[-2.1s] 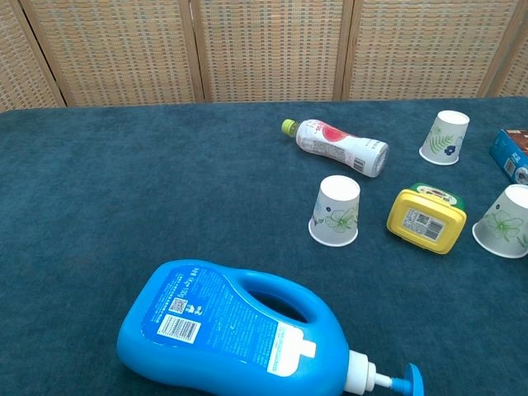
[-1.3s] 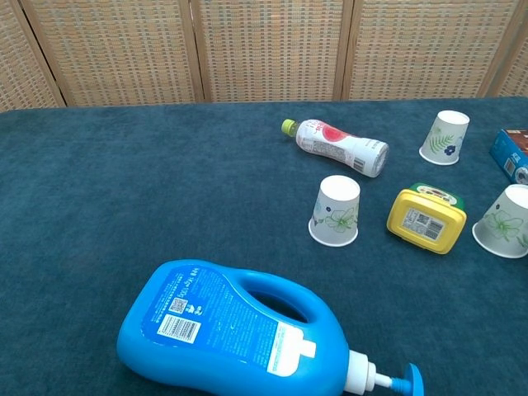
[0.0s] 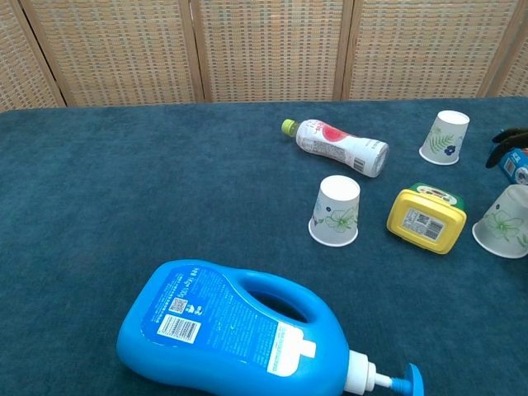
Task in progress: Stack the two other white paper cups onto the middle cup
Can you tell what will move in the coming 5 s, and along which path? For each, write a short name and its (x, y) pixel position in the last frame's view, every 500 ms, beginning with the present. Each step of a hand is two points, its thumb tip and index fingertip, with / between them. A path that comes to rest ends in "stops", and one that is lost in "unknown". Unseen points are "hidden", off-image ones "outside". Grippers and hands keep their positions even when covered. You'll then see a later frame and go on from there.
white paper cup with green flower: (507, 222) (507, 222) (508, 223) (493, 183) (452, 144) (401, 138) (364, 155) (350, 174) (335, 202) stops
right robot hand: (526, 223)/(488, 166) (526, 229)/(502, 178) (526, 224)/(517, 188) (515, 186)/(497, 148) (474, 149)/(454, 106) (423, 143)/(404, 97) (385, 161)/(367, 116) (372, 175)/(350, 127) (374, 179)/(338, 122) (405, 154)/(372, 100) (432, 146)/(406, 98)

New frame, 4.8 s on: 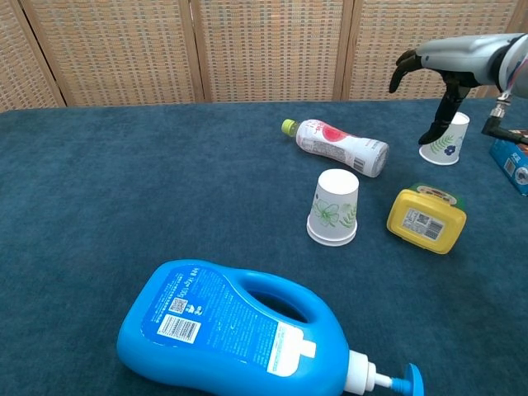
white paper cup with fern print: (445, 138) (445, 138) (445, 138) (445, 138) (447, 140) (448, 128) (446, 101) (447, 83) (425, 104) (389, 138) (363, 156)
right robot hand: (421, 142)/(392, 91) (446, 150)/(423, 105) (449, 141)/(430, 99) (456, 142)/(438, 101) (456, 145)/(444, 115) (458, 132)/(447, 106) (462, 106)/(445, 77) (468, 90)/(445, 55) (449, 112)/(420, 73) (413, 147)/(383, 109) (387, 165)/(356, 129)

